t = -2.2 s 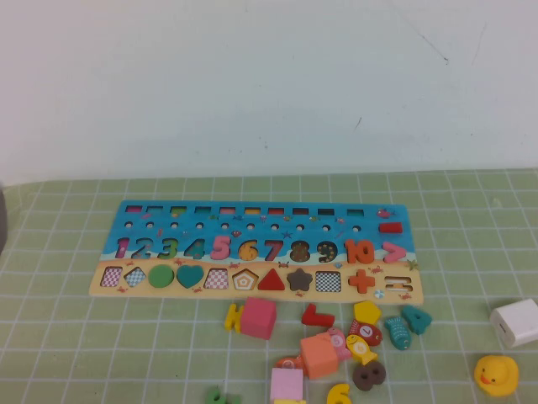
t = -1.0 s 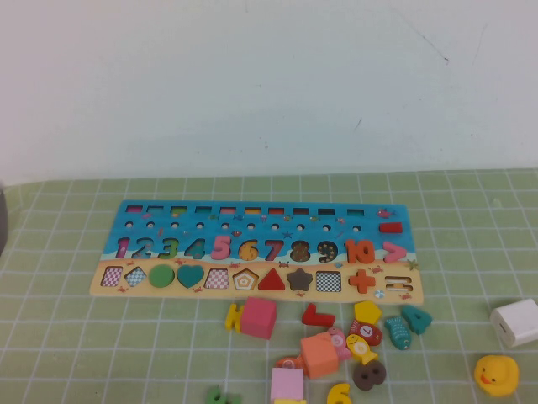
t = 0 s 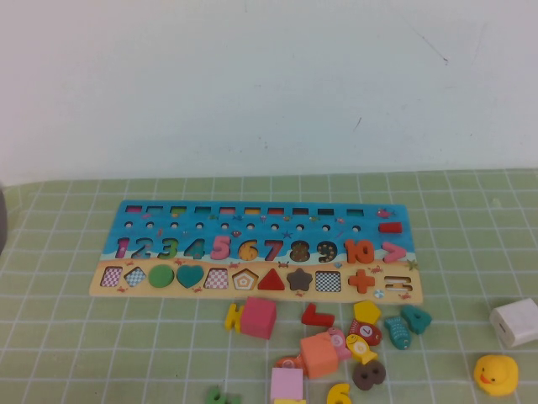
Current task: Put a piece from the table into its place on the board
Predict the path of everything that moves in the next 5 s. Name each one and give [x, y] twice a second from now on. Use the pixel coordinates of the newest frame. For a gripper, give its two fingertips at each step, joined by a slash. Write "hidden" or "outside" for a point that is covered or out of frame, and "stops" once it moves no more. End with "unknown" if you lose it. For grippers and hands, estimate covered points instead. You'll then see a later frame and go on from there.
yellow number 6 piece: [339, 396] [339, 396] [339, 396] [339, 396] hidden [339, 396] [339, 396] [312, 351] [279, 294] [252, 248] [250, 248]
robot's right gripper: outside outside [476, 402]/[476, 402] outside [327, 397]/[349, 391] outside/[358, 398] outside/[355, 400] [288, 341]/[311, 332] [243, 265]/[263, 257] [238, 259]/[256, 255] [234, 252]/[253, 249]

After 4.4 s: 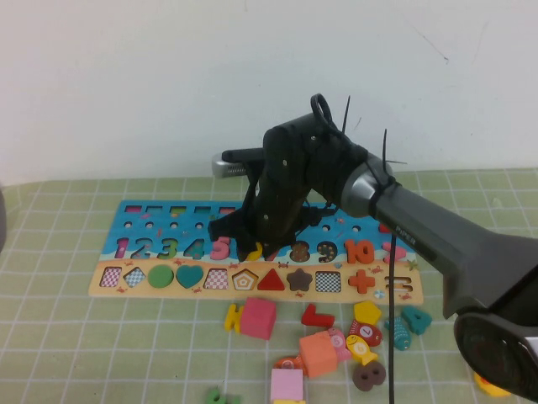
robot's right gripper: [240, 257]/[259, 254] [233, 251]/[252, 248] [237, 252]/[256, 248] [231, 254]/[256, 251] [235, 250]/[261, 248] [248, 233]/[266, 231] [282, 133]/[282, 133] [260, 53]/[260, 53] [228, 45]/[228, 45] outside [485, 79]/[485, 79]

